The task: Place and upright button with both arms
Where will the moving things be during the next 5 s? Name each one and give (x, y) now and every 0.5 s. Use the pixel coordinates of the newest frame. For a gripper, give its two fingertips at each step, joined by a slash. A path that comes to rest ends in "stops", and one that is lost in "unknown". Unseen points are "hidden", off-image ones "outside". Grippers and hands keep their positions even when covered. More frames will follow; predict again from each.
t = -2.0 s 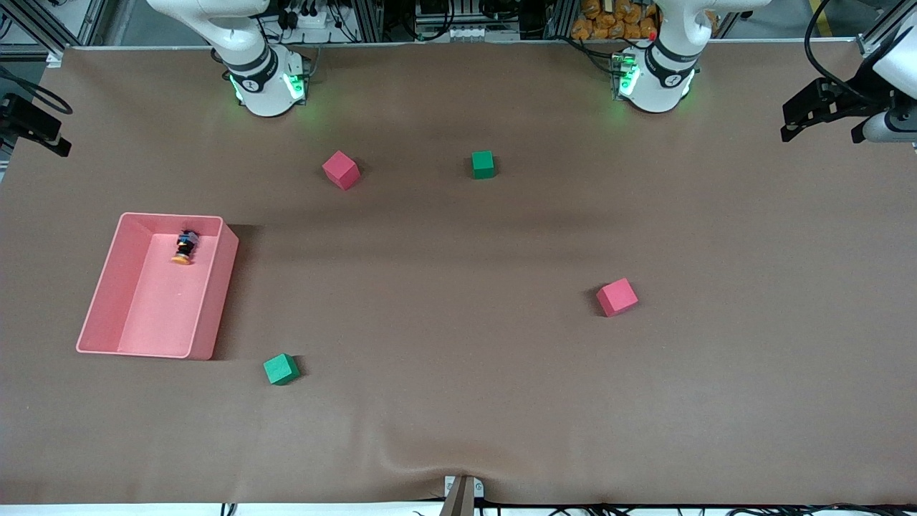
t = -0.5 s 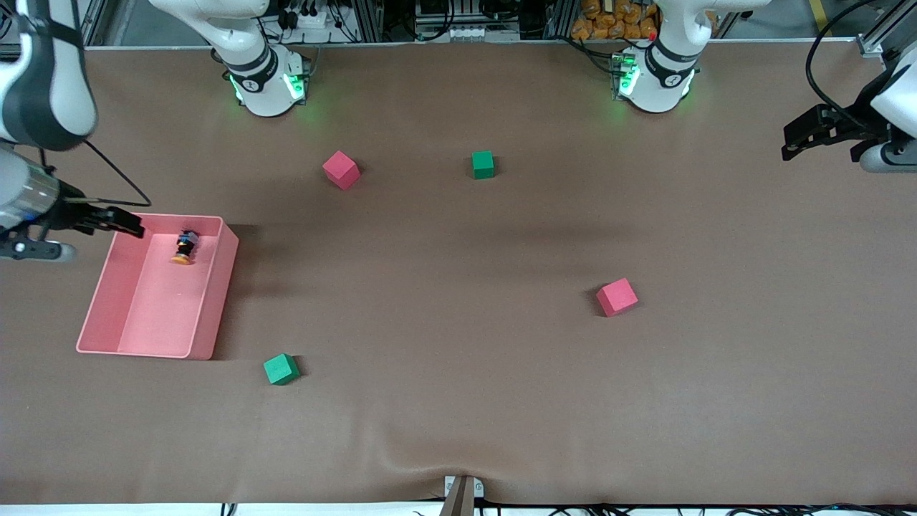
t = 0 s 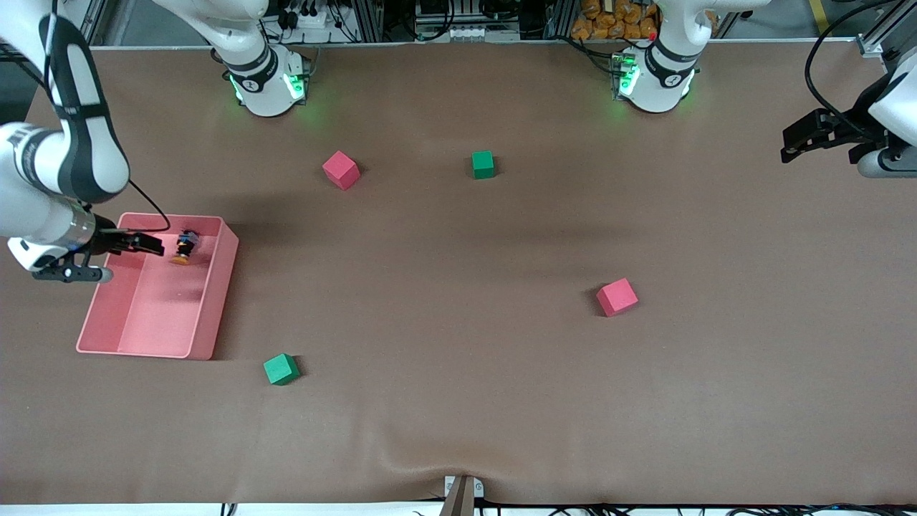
robot's left gripper: (785, 158)/(848, 158) (786, 159)/(849, 158) (782, 162)/(845, 162) (778, 166)/(840, 167) (778, 166)/(840, 167) (778, 166)/(840, 167) (779, 167)/(841, 167) (773, 184)/(834, 185) (769, 195)/(829, 196) stops
robot's right gripper: (121, 250)/(160, 251) (132, 260)/(169, 259) (141, 266)/(177, 266) (146, 266)/(182, 265) (147, 267)/(184, 266) (151, 271)/(187, 268) (151, 271)/(188, 267) (162, 254)/(197, 252) (167, 247)/(201, 245) (171, 242)/(204, 241) (181, 242)/(200, 241)

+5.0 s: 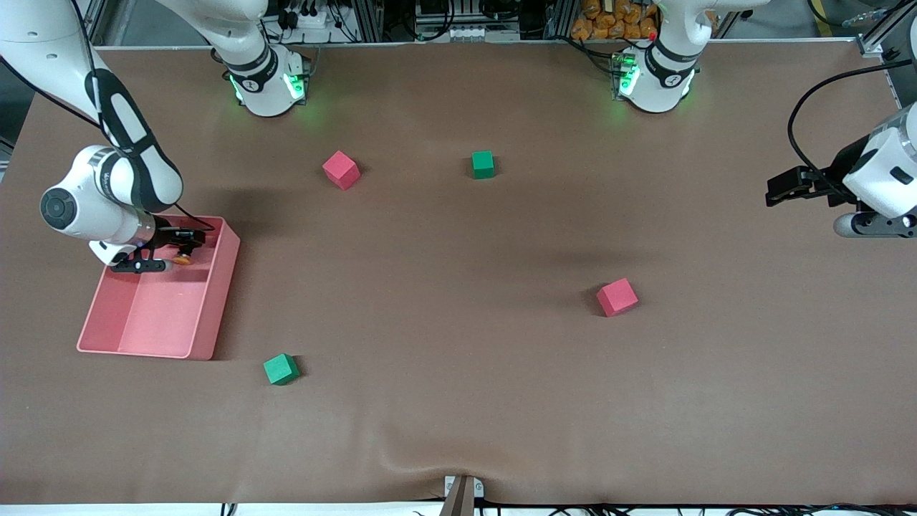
black push button with orange cap: (185, 247) (183, 249) (150, 270) (175, 285) (278, 276) (380, 247) hidden (487, 253) (502, 263) (504, 275) (504, 275)
robot's left gripper: (771, 202)/(828, 201) (773, 201)/(830, 201) (772, 201)/(829, 201) (772, 201)/(829, 201) (771, 201)/(828, 201) (771, 201)/(828, 201) (767, 201)/(823, 201) (765, 200)/(821, 201) (758, 199)/(813, 200) (729, 199)/(783, 196) (720, 199)/(773, 196)
robot's right gripper: (181, 242)/(200, 241) (181, 244)/(195, 243) (146, 267)/(160, 264) (154, 295)/(167, 286) (268, 295)/(276, 281) (392, 253)/(395, 239) (454, 250)/(459, 237) (469, 254)/(480, 246) (497, 259)/(510, 258) (497, 269)/(510, 269) (481, 267)/(519, 267)

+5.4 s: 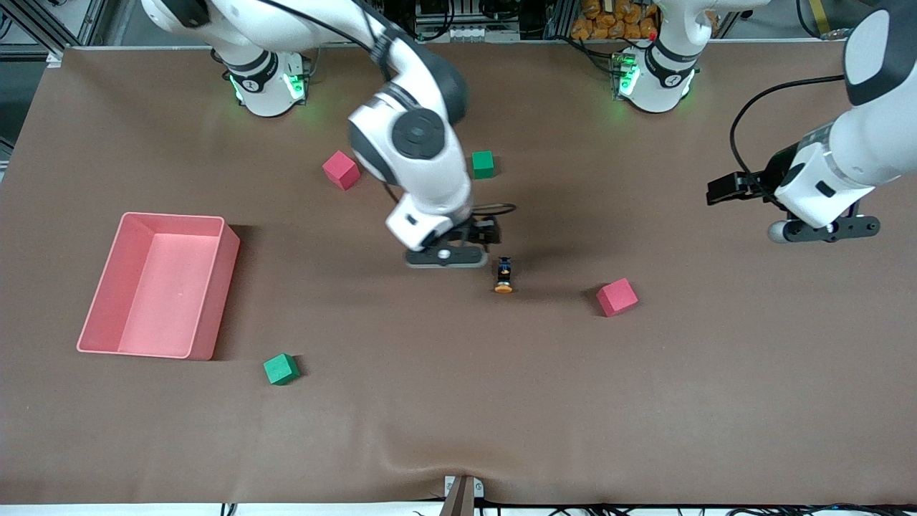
robot's left gripper: (710, 200)/(762, 197) (684, 201)/(734, 196) (674, 201)/(725, 196) (640, 206)/(688, 204) (581, 216)/(626, 216) (535, 235)/(578, 237) (504, 259)/(544, 261) (496, 267)/(534, 269) (486, 271)/(520, 270) (488, 273)/(515, 272) (495, 272)/(508, 272)
robot's right gripper: (440, 249)/(486, 248) (280, 237)/(334, 230) (116, 204)/(176, 197) (50, 161)/(112, 156) (45, 142)/(101, 143) (41, 139)/(97, 142) (35, 138)/(93, 142) (8, 145)/(71, 153) stops

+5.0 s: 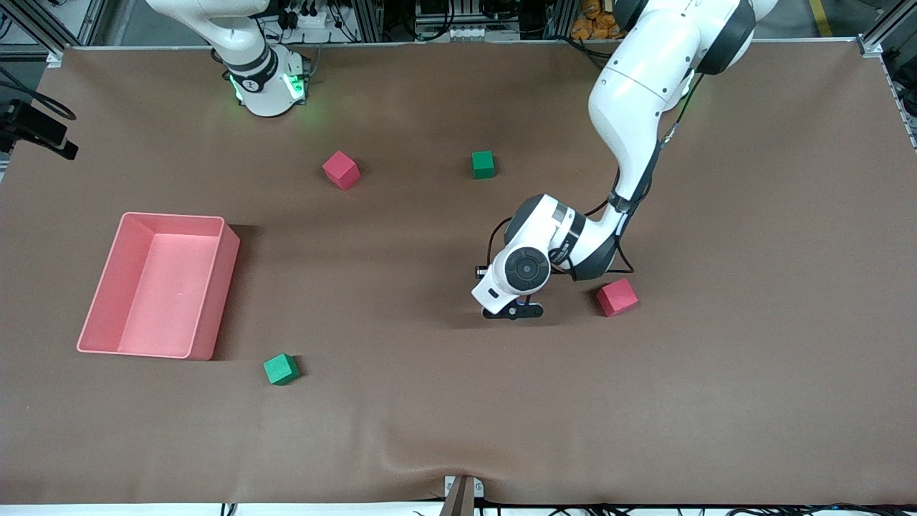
black push button with orange cap: hidden hidden hidden (474, 275) (456, 268) (441, 269) (436, 284) (430, 285) stops
robot's left gripper: (495, 272)/(508, 272) (489, 276)/(502, 276) (487, 284)/(501, 283) (466, 271)/(479, 268) (448, 262)/(461, 257) (436, 269)/(449, 265) (433, 286)/(446, 284) (426, 288)/(439, 287) (423, 287)/(436, 285) (425, 286)/(438, 284) (406, 272)/(441, 266)

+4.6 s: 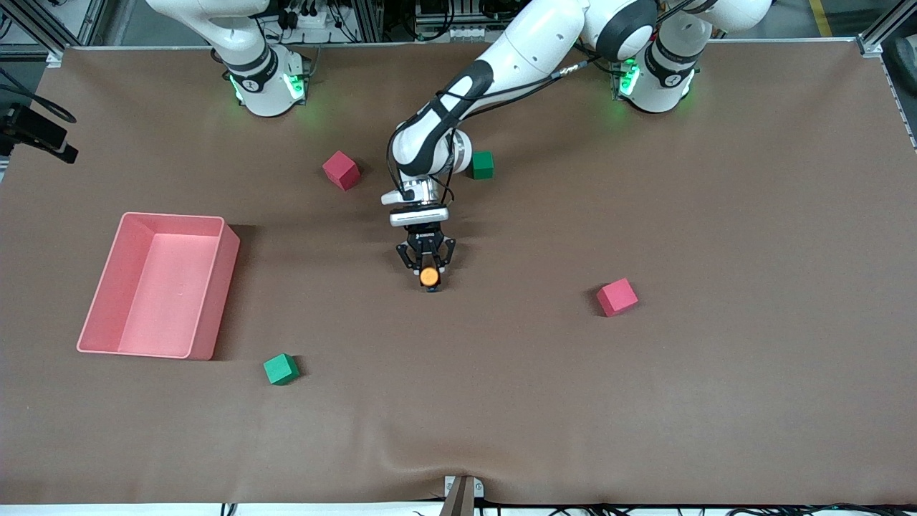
robot's left gripper: (424, 285)/(439, 283) (404, 270)/(441, 264) (393, 255)/(431, 244) (400, 259)/(440, 241) (484, 293)/(524, 266) (588, 291)/(629, 259) (681, 269)/(730, 240) (770, 226)/(833, 210) (765, 181)/(829, 179) (765, 145)/(826, 145) (758, 139)/(820, 140)

